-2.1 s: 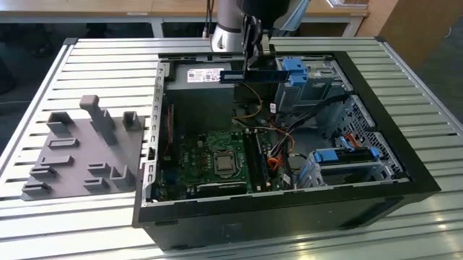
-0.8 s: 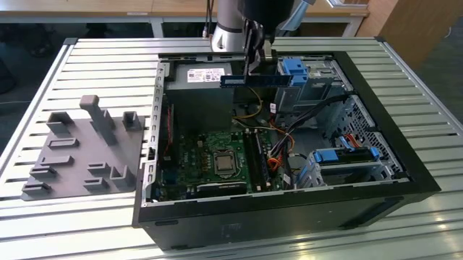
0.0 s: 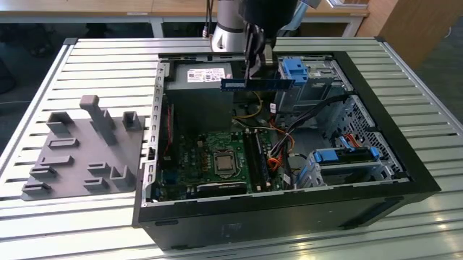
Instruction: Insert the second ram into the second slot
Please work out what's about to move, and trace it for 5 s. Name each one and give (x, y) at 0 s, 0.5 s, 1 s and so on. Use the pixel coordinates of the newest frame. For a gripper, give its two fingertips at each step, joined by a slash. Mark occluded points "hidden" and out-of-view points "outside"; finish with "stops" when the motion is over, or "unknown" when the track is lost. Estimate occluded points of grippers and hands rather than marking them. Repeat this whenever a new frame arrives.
blue RAM stick: (257, 84) (257, 86) (258, 87) (258, 89) (258, 90) (258, 91) (259, 92) (259, 92) stops

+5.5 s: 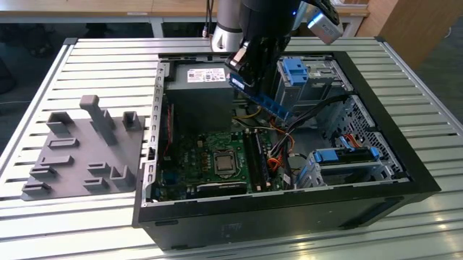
blue RAM stick: (259, 97) (259, 99) (258, 100) (258, 101) (257, 103) (256, 104) (256, 105) (255, 107) (255, 109) (255, 114) (256, 119)
gripper: (254, 92)/(252, 93) (254, 93)/(252, 94) (254, 93)/(252, 94) (254, 94)/(252, 95) (254, 95)/(252, 95) (254, 95)/(252, 96) (254, 96)/(252, 96) (254, 96)/(252, 97) (254, 98)/(252, 98) (254, 102)/(252, 102) (255, 106)/(253, 106)

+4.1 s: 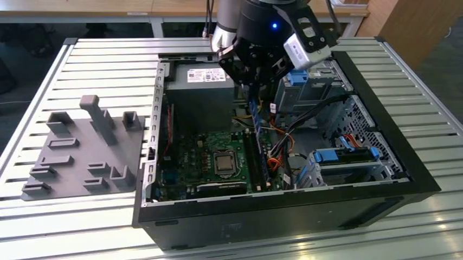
blue RAM stick: (255, 110) (255, 115) (256, 120) (256, 124) (257, 130) (257, 134) (257, 137) (257, 140) (258, 142) (258, 144) (258, 146)
gripper: (254, 99)/(252, 99) (255, 103)/(252, 103) (255, 106)/(253, 106) (255, 110)/(253, 110) (255, 115)/(253, 115) (256, 119)/(253, 119) (256, 122)/(254, 122) (256, 124)/(254, 124) (256, 125)/(254, 125) (257, 128)/(255, 128) (257, 129)/(254, 129)

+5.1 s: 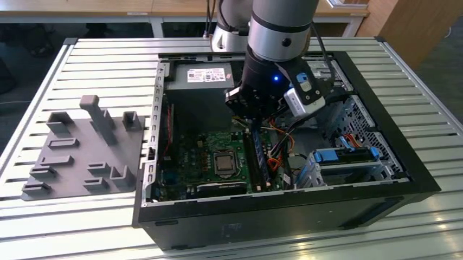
blue RAM stick: (258, 146) (258, 148) (258, 149) (258, 151) (258, 152) (259, 154) (259, 155) stops
gripper: (257, 129)/(254, 129) (256, 133)/(254, 133) (256, 135)/(254, 135) (256, 135)/(254, 136) (256, 138)/(254, 138) (256, 140)/(254, 140) (256, 142)/(254, 142) (256, 143)/(254, 143) (256, 144)/(254, 144) stops

